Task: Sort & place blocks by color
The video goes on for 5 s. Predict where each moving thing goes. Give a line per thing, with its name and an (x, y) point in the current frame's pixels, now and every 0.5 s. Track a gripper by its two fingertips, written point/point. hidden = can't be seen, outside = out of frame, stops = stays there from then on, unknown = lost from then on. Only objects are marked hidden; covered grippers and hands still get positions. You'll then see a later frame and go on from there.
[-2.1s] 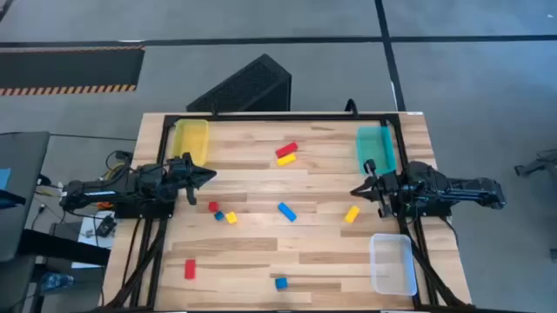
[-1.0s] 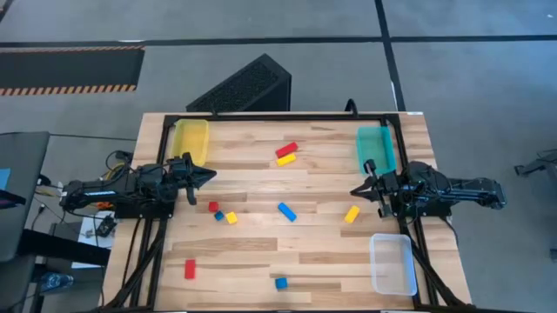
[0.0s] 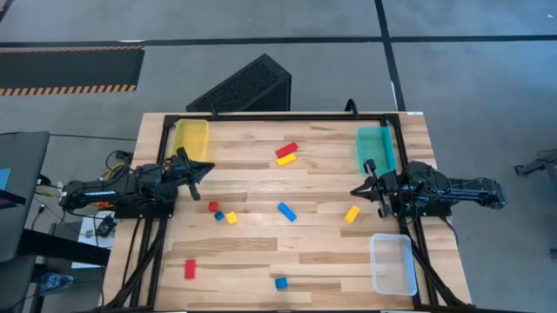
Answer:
robot's left gripper: (214, 164)/(214, 164) (214, 164)/(214, 164) (210, 155)/(210, 155) (206, 151)/(206, 151) (214, 158)/(214, 159) (217, 157)/(220, 161) (210, 144)/(213, 148) (210, 144)/(212, 148) (211, 145)/(214, 148) (215, 148)/(219, 151) (218, 150)/(221, 153)
robot's right gripper: (351, 195)/(350, 192) (351, 195)/(350, 192) (353, 193)/(352, 190) (357, 156)/(356, 155) (345, 160)/(345, 160) (320, 143)/(322, 142) (296, 140)/(299, 131) (292, 149)/(291, 140) (293, 149)/(290, 140) (294, 147)/(291, 139) (293, 152)/(290, 143)

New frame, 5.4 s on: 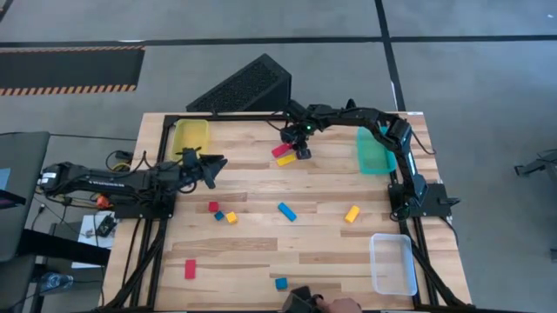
long red block: (282, 150) (291, 154) (307, 164) (309, 166) (309, 165) (308, 164) (296, 144) (278, 144) (263, 156) (257, 156) (247, 153)
long yellow block: (286, 159) (288, 164) (291, 171) stops
robot's left gripper: (225, 157)/(227, 160) (230, 168)/(233, 171) (230, 174)/(233, 178) (227, 175)/(230, 178) (225, 176)/(228, 179) (220, 177)/(225, 180) (217, 171)/(223, 173) (226, 162)/(231, 164) (244, 155)/(252, 161) (249, 153)/(254, 155) (252, 157)/(252, 157)
robot's right gripper: (294, 152)/(292, 146) (300, 151)/(300, 151) (308, 157)/(308, 156) (310, 158)/(311, 151) (312, 173)/(313, 162) (310, 169)/(312, 164) (297, 145)/(300, 139) (276, 153)/(280, 147) (264, 166)/(266, 159) (257, 162)/(258, 154) (258, 161)/(259, 153)

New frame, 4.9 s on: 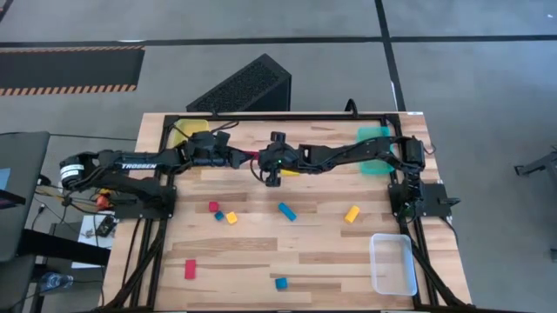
long red block: (252, 156) (226, 144) (210, 136) hidden hidden hidden hidden (188, 150) stops
robot's left gripper: (252, 156)/(253, 157) (236, 152)/(237, 152) (188, 136)/(189, 136) (183, 147)/(185, 147) (182, 147)/(190, 148) (194, 135)/(203, 136) (210, 153)/(216, 156) (221, 175)/(226, 180) (199, 188)/(204, 192) (191, 191)/(195, 194) (186, 187)/(190, 191)
robot's right gripper: (258, 160)/(259, 152) (268, 155)/(272, 144) (276, 151)/(281, 144) (272, 152)/(276, 145) (278, 151)/(282, 145) (275, 183)/(279, 176) (276, 201)/(281, 195) (276, 224)/(280, 218) (238, 220)/(242, 209) (209, 215)/(213, 199) (212, 211)/(217, 196)

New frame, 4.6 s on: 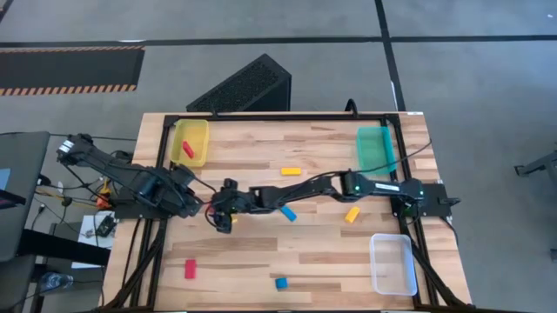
red cube: (212, 208) (214, 205) hidden hidden (252, 185) (245, 164) (240, 147) (240, 145) hidden hidden hidden
yellow cube: (231, 217) (241, 215) stops
robot's left gripper: (189, 189)/(193, 193) (186, 187)/(190, 191) (184, 188)/(188, 191) (192, 175)/(196, 177) (207, 177)/(213, 184) (221, 162)/(227, 169) (235, 145)/(239, 150) (246, 147)/(247, 149) (215, 137)/(219, 139) (179, 143)/(184, 145) (181, 148)/(187, 148)
robot's right gripper: (208, 214)/(211, 198) (213, 210)/(216, 197) (216, 199)/(218, 193) (242, 186)/(244, 180) (252, 192)/(253, 185) (243, 168)/(243, 159) (238, 149)/(239, 140) (238, 148)/(239, 139) (241, 145)/(248, 133) (243, 155)/(248, 144) (242, 155)/(248, 145)

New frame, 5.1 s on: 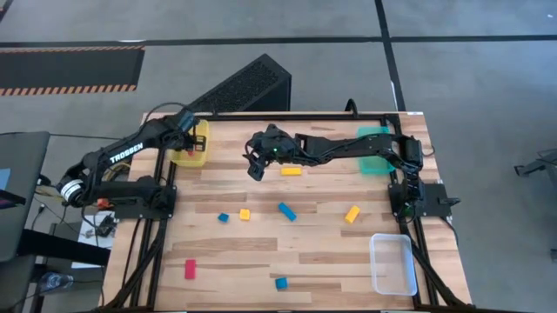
robot's left gripper: (182, 142)/(188, 143) (181, 141)/(186, 142) (189, 140)/(195, 140) (189, 136)/(195, 135) (184, 139)/(195, 139) (191, 136)/(201, 138) (205, 155)/(211, 159) (207, 191)/(211, 197) (194, 235)/(201, 239) (184, 260)/(195, 268) (185, 262)/(195, 272)
robot's right gripper: (242, 155)/(248, 144) (243, 144)/(248, 134) (247, 130)/(252, 120) (247, 131)/(251, 120) (247, 142)/(251, 132) (239, 172)/(243, 162) (235, 196)/(242, 186) (236, 227)/(243, 218) (250, 228)/(258, 221) (252, 227)/(260, 222) (240, 258)/(246, 251)

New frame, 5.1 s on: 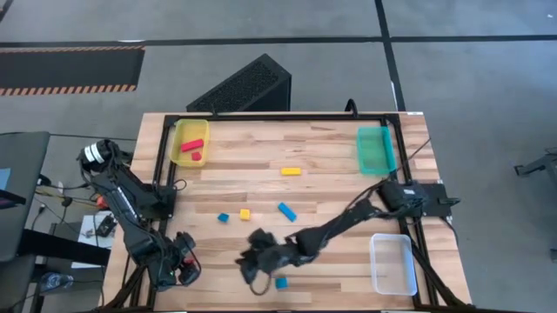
wide red block: (190, 269) (190, 269) (190, 269) (190, 269) (190, 269) (190, 269) (191, 269) (194, 264) (201, 235) hidden hidden
robot's left gripper: (185, 262)/(194, 273) (173, 251)/(182, 263) (174, 223)/(182, 232) (176, 215)/(185, 225) (181, 211)/(188, 222) (189, 234)/(199, 239) (184, 258)/(196, 264) (186, 267)/(195, 271) (196, 238)/(200, 242) (212, 182)/(216, 185) (196, 144)/(201, 145)
robot's right gripper: (233, 259)/(238, 252) (203, 265)/(205, 249) (205, 266)/(200, 243) (204, 258)/(197, 236) (207, 222)/(211, 207) (238, 186)/(242, 179) (251, 215)/(258, 204) (267, 218)/(274, 207) (283, 191)/(290, 182) (282, 165)/(285, 159) (292, 150)/(294, 148)

